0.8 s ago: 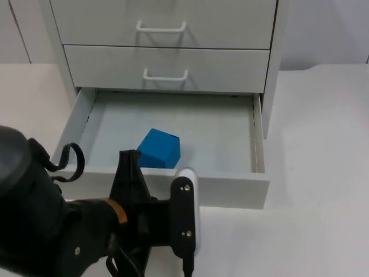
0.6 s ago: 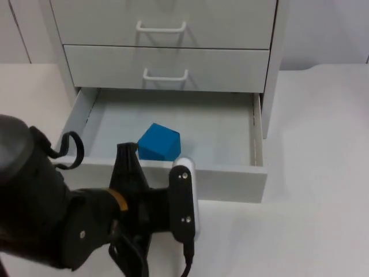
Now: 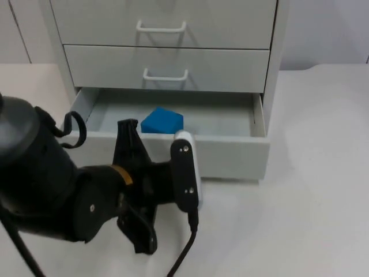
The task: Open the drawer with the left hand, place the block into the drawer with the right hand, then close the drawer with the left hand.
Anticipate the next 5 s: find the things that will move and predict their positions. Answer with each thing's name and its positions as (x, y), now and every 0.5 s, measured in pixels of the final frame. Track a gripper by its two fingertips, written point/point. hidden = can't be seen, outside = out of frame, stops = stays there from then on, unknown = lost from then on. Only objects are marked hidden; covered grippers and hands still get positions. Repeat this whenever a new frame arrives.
white drawer: (165, 130) (167, 123) (169, 112) (169, 110) stops
blue block: (163, 126) (166, 116) (168, 97) hidden hidden hidden hidden hidden hidden hidden hidden
left gripper: (165, 161)/(166, 171) (171, 147)/(172, 157) (174, 120)/(175, 129) (177, 117)/(179, 126) (179, 113)/(180, 122) (168, 99)/(170, 109) (150, 80)/(152, 90) (132, 60)/(134, 71) (97, 34)/(100, 45) (51, 3)/(55, 13) outside

